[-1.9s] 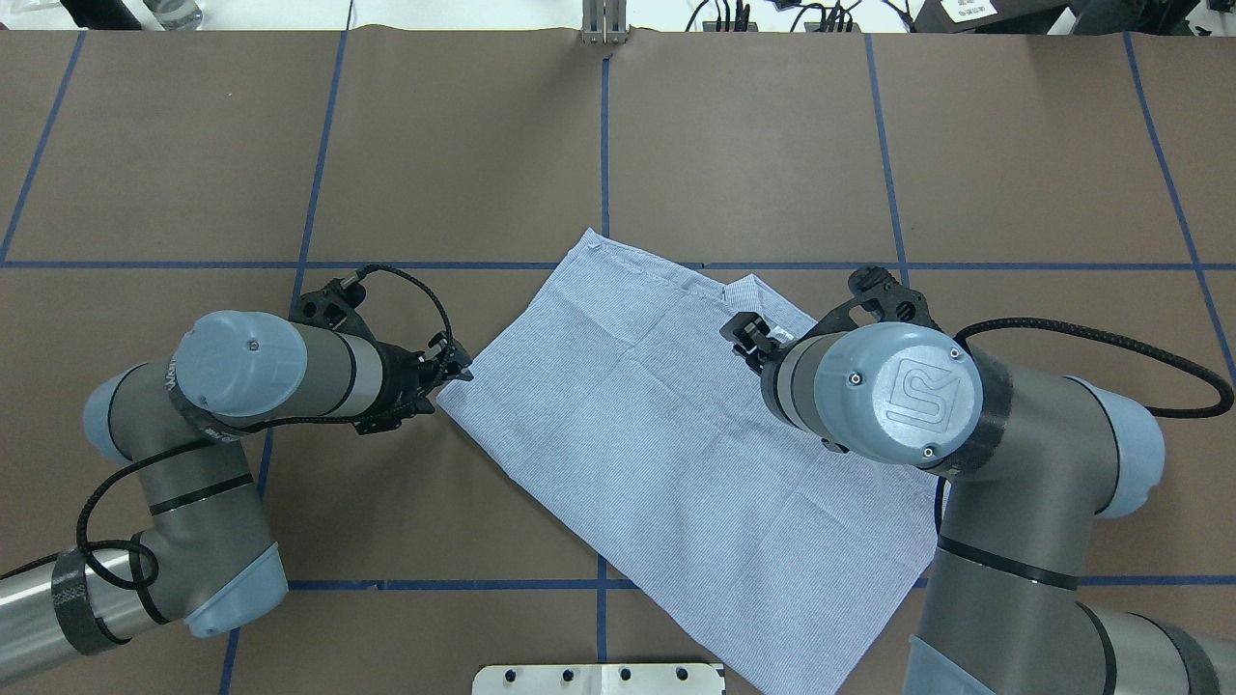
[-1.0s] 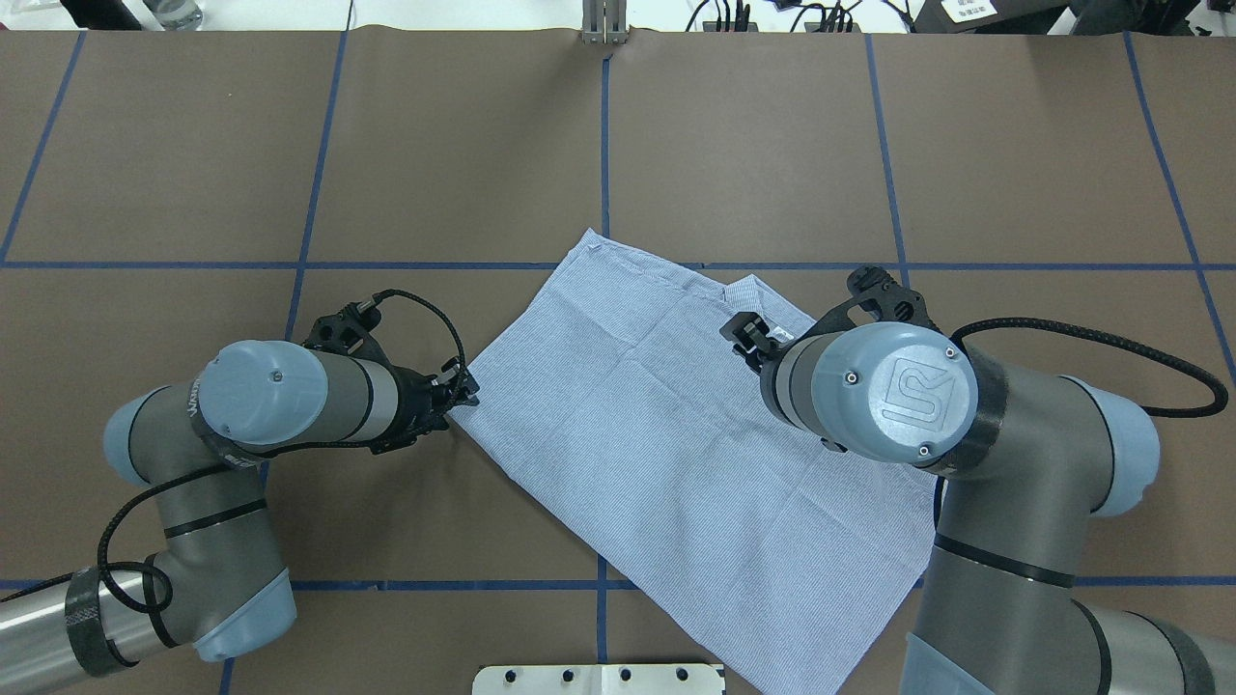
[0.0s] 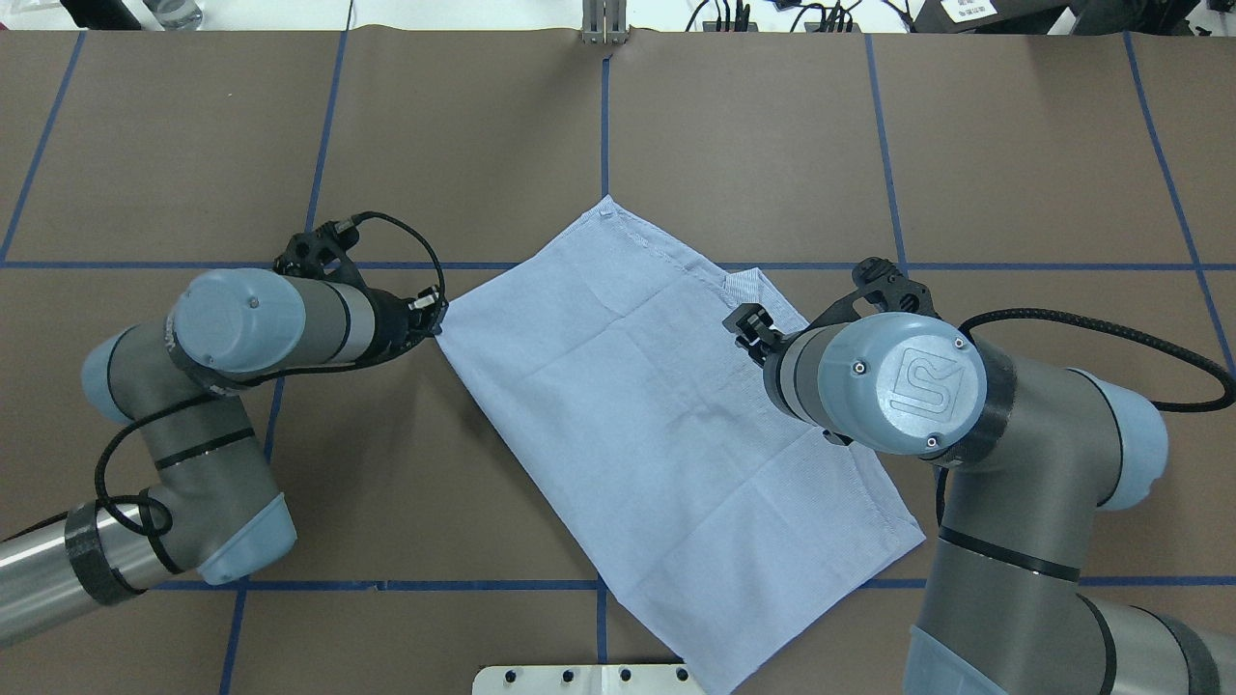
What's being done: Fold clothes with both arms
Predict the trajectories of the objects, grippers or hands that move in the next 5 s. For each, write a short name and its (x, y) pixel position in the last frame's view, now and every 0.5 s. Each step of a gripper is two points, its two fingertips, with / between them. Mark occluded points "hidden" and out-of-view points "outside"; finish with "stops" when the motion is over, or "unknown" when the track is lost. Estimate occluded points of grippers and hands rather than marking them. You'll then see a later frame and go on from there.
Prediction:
light blue striped shirt: (668, 436) (611, 375) (585, 336) (585, 338) (585, 338) (585, 338) (585, 338) (585, 338) (585, 338) (587, 342) (592, 350)
robot's left gripper: (436, 325)/(437, 324) (449, 185)/(449, 185) (443, 124)/(453, 120) (414, 151)/(452, 134) (400, 169)/(438, 152) (399, 171)/(437, 154) (399, 172)/(437, 155) (400, 172)/(437, 155) (400, 172)/(437, 153) (406, 211)/(439, 187) (426, 374)/(454, 339)
robot's right gripper: (745, 342)/(802, 404) (750, 331)/(806, 394) (743, 336)/(798, 400) (692, 404)/(745, 465) (679, 449)/(730, 506) (682, 471)/(732, 527) (684, 490)/(734, 544) (694, 506)/(718, 534) (702, 521)/(703, 521) (706, 523)/(707, 524) (712, 544)/(712, 544)

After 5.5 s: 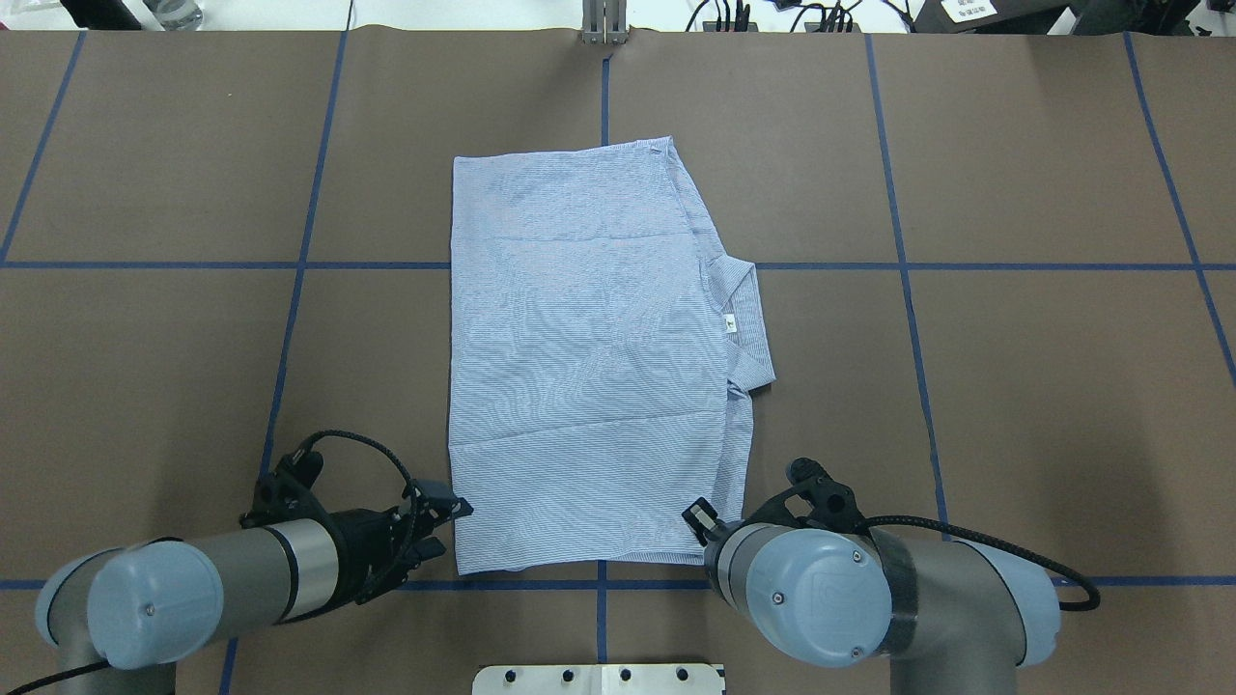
light blue striped shirt: (597, 359) (597, 359) (597, 359) (597, 359) (597, 359) (597, 360) (600, 394) (605, 403) (602, 369) (597, 333) (591, 297)
robot's left gripper: (443, 538)/(468, 502) (451, 580)/(475, 546) (452, 574)/(473, 544) (453, 574)/(472, 549) (474, 574)/(480, 567) (480, 570)/(481, 569) (489, 602)/(489, 602) (487, 592)/(487, 591) (479, 435)/(479, 435) (478, 305)/(478, 304) (470, 206)/(470, 206)
robot's right gripper: (715, 549)/(715, 550) (713, 550)/(713, 550) (713, 549)/(713, 550) (712, 549)/(713, 549) (712, 548)/(713, 548) (712, 547)/(712, 548) (720, 571)/(721, 572) (742, 554)/(743, 554) (737, 430)/(738, 431) (711, 298)/(712, 299) (677, 203)/(677, 204)

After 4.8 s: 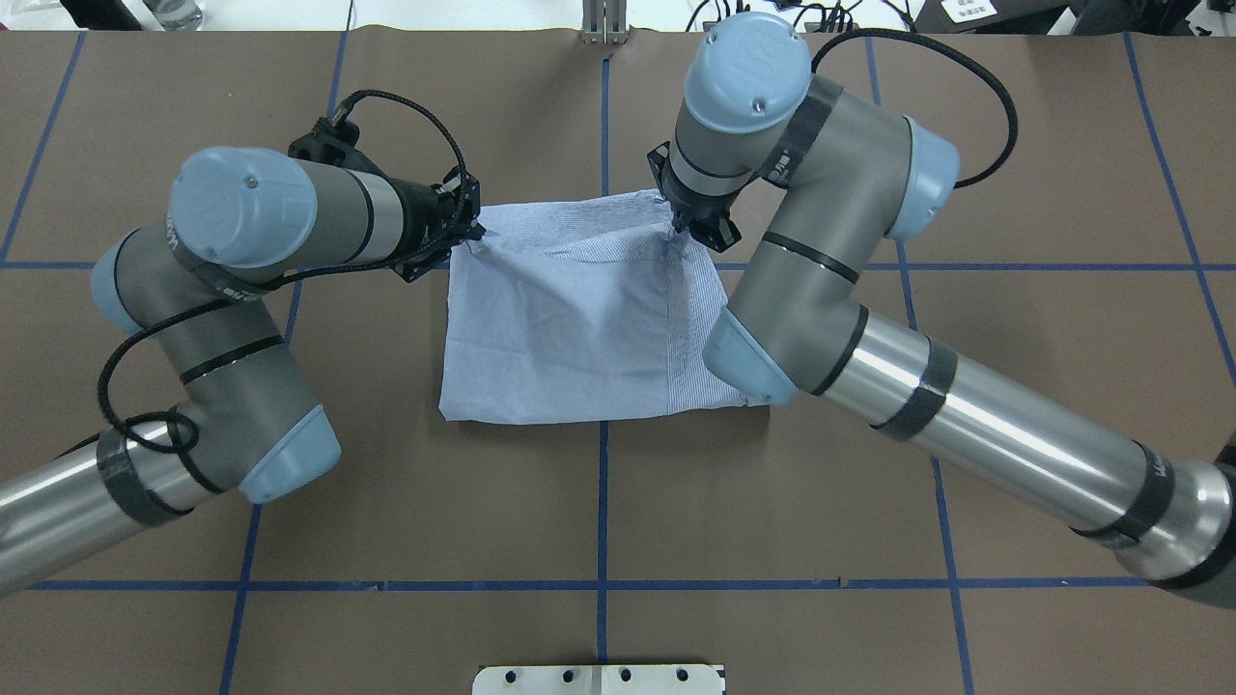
light blue striped shirt: (595, 315) (585, 272) (583, 258) (581, 246) (581, 240) stops
robot's left gripper: (478, 234)/(478, 233) (468, 178)/(468, 178) (478, 168)/(478, 168) (480, 163)/(480, 163) (476, 159)/(477, 159) (457, 165)/(477, 144) (410, 149)/(435, 127) (301, 195)/(331, 183) (153, 218)/(185, 226) outside/(24, 236) outside
robot's right gripper: (684, 228)/(684, 229) (680, 188)/(680, 189) (674, 183)/(674, 183) (674, 182)/(675, 183) (676, 181)/(677, 181) (667, 166)/(682, 184) (681, 101)/(715, 144) (798, 96)/(852, 142) (971, 158)/(1039, 181) (1187, 227)/outside outside

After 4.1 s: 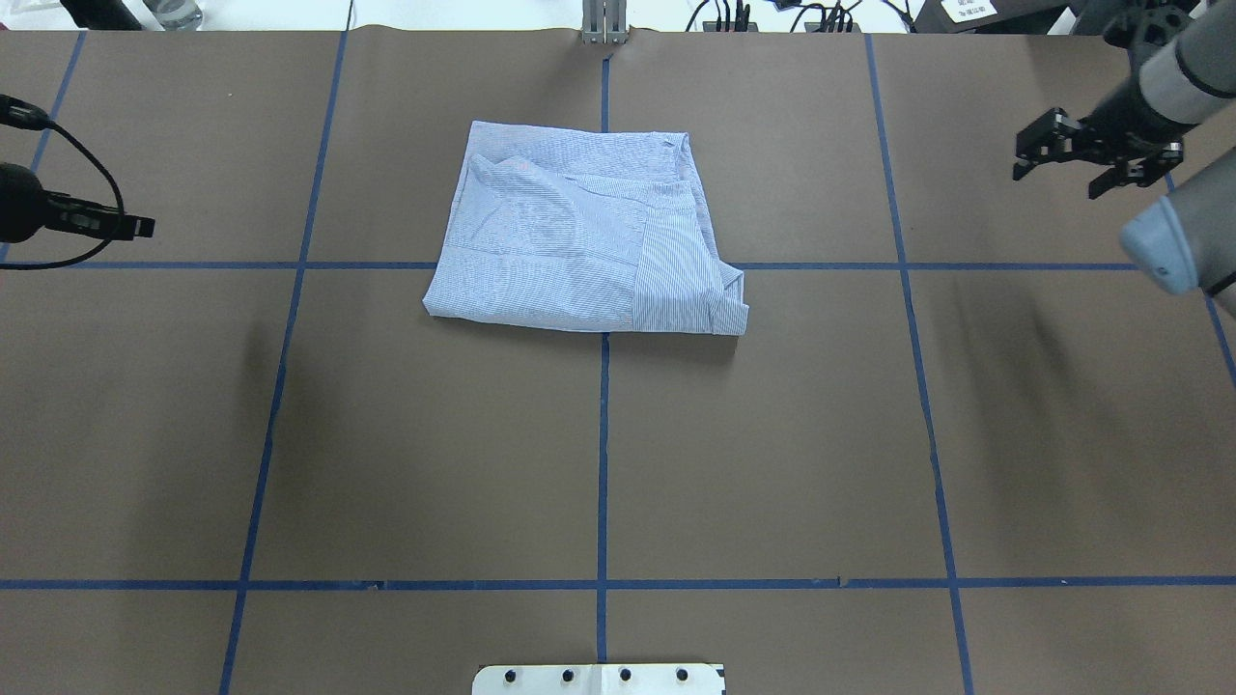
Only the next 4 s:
robot's left gripper: (116, 217)/(148, 228) outside outside outside outside stops
robot's right gripper: (1022, 177)/(1092, 193) (1233, 252)/outside outside outside outside outside outside outside outside

